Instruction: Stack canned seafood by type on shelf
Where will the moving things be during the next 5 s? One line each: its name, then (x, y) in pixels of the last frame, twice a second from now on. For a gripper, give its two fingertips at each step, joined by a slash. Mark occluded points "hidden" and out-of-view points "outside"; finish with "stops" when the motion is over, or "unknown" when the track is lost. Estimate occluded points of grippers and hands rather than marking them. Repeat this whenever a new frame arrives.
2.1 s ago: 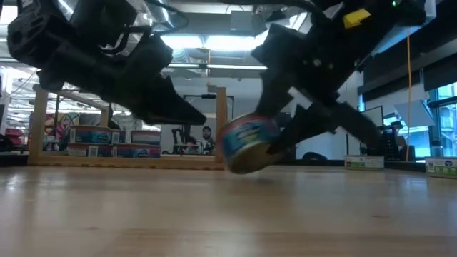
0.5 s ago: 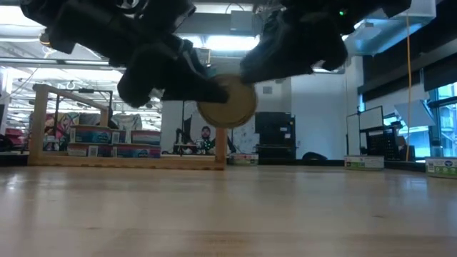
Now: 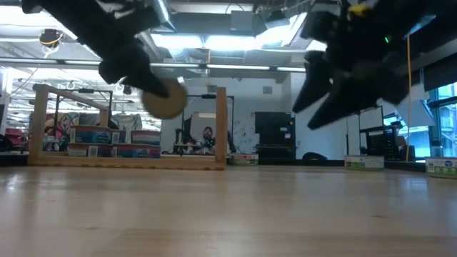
blue and pink tuna can: (164, 98) (131, 119) (133, 128) (134, 130) (133, 131) (133, 132) (133, 134) (140, 141) (149, 149) (153, 153) (155, 153)
robot's left gripper: (167, 91)/(169, 96) (132, 113)/(136, 121) (134, 119)/(140, 127) (135, 119)/(139, 128) (135, 111)/(136, 120) (136, 123)/(137, 134) (144, 118)/(147, 129) (144, 111)/(147, 120) (145, 119)/(147, 124) (154, 119)/(157, 124) (151, 138)/(155, 142)
robot's right gripper: (308, 129)/(294, 113) (305, 147)/(295, 131) (305, 147)/(295, 132) (305, 147)/(296, 132) (305, 147)/(296, 132) (305, 148)/(296, 132) (305, 148)/(296, 133) (305, 147)/(296, 132) (305, 147)/(296, 132) (304, 147)/(296, 132) (300, 154)/(291, 138)

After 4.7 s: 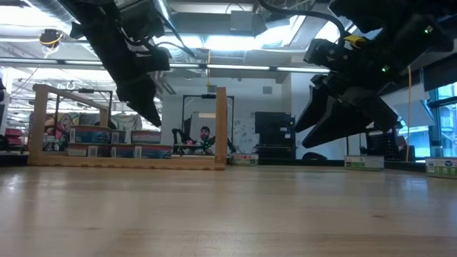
blue and pink tuna can: (153, 153) (156, 153) (160, 153) (161, 153) (161, 153) (161, 153) (163, 152) stops
robot's left gripper: (157, 121)/(160, 126) (154, 144)/(159, 148) (167, 150)/(176, 155) (178, 133)/(189, 137) (150, 145)/(157, 147) (165, 130)/(172, 136) (163, 152)/(167, 157) (172, 118)/(179, 120) (165, 144)/(178, 143) (166, 149)/(180, 147) (166, 149)/(180, 147)
robot's right gripper: (302, 146)/(294, 131) (298, 155)/(290, 138) (297, 154)/(288, 137) (297, 154)/(288, 137) (297, 154)/(289, 137) (297, 154)/(289, 137) (298, 155)/(289, 137) (296, 153)/(288, 136) (292, 149)/(284, 134) (256, 121)/(259, 114) (216, 134)/(228, 130)

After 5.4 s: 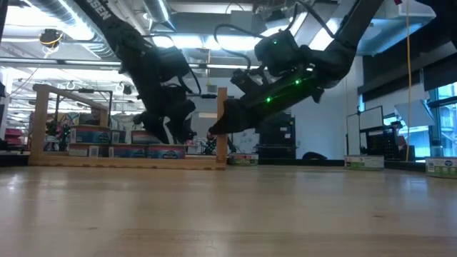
blue and pink tuna can: (166, 152) (160, 152) (155, 150) (147, 145) (137, 143) (151, 152) (151, 152) (150, 152) (147, 148) (144, 143) (140, 139)
robot's left gripper: (170, 145)/(184, 144) (165, 150)/(181, 150) (166, 151)/(181, 146) (160, 135)/(174, 127) (155, 130)/(167, 120) (159, 106)/(171, 104) (162, 131)/(177, 132) (157, 149)/(173, 150) (152, 152)/(167, 151) (147, 141)/(160, 141) (146, 126)/(159, 123)

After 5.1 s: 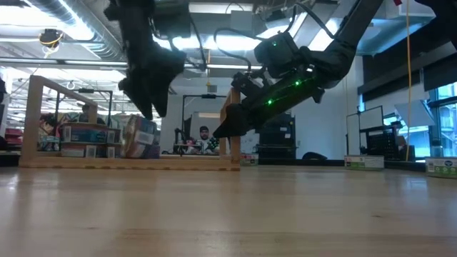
blue and pink tuna can: (139, 138) (103, 149) (77, 158) (92, 159) (116, 161) (154, 163) (192, 165) (214, 166) (223, 166) (231, 166) (236, 166)
robot's left gripper: (148, 122)/(160, 119) (150, 111)/(161, 104) (114, 90)/(113, 81) (74, 130)/(75, 141) (147, 141)/(140, 137) (228, 119)/(233, 115) (136, 125)/(132, 113) (139, 171)/(137, 168) (158, 179)/(159, 186) (173, 166)/(171, 174) (189, 127)/(189, 122)
robot's right gripper: (215, 137)/(228, 132) (216, 137)/(228, 132) (237, 130)/(242, 120) (238, 126)/(239, 118) (271, 151)/(259, 138) (300, 161)/(281, 147) (224, 105)/(213, 116) (235, 153)/(232, 152) (257, 177)/(257, 177) (257, 173)/(257, 173) (276, 114)/(269, 119)

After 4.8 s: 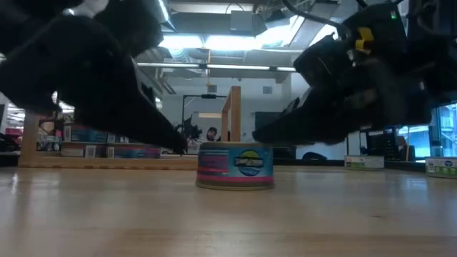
blue and pink tuna can: (235, 166) (235, 166) (234, 166) (226, 166) (228, 160) (234, 153) (240, 145) (239, 139) (211, 162) stops
robot's left gripper: (185, 145)/(183, 147) (193, 136)/(195, 134) (193, 169)/(195, 179) (202, 173)/(202, 183) (207, 162)/(205, 171) (209, 143)/(209, 158) (228, 117)/(217, 150) (247, 95)/(236, 129) (239, 95)/(236, 122) (179, 134)/(179, 138) (191, 159)/(187, 178)
robot's right gripper: (256, 137)/(255, 138) (294, 132)/(284, 138) (272, 152)/(263, 155) (247, 172)/(239, 169) (247, 167)/(238, 160) (246, 164)/(235, 136) (253, 162)/(234, 123) (253, 159)/(235, 120) (255, 164)/(239, 127) (252, 178)/(245, 158) (237, 171)/(232, 164)

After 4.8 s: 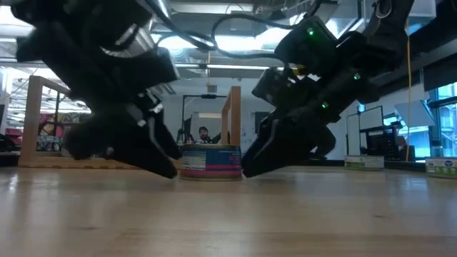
blue and pink tuna can: (211, 162) (218, 162) (235, 146) (240, 144) (246, 141) (251, 142) (255, 147) (254, 146) (248, 147) (245, 151) (251, 150)
robot's left gripper: (181, 157)/(176, 174) (200, 157)/(198, 174) (208, 157)/(222, 142) (199, 162)/(225, 128) (193, 171)/(218, 148) (221, 146)/(243, 118) (223, 153)/(246, 127) (225, 155)/(246, 131) (236, 142)/(254, 120) (229, 148)/(248, 130) (206, 157)/(223, 150)
robot's right gripper: (244, 174)/(238, 167) (238, 170)/(233, 163) (252, 134)/(248, 157) (258, 117)/(268, 161) (259, 131)/(271, 169) (263, 118)/(274, 161) (261, 125)/(276, 165) (257, 133)/(271, 170) (253, 128)/(264, 165) (276, 129)/(285, 164) (253, 103)/(267, 110)

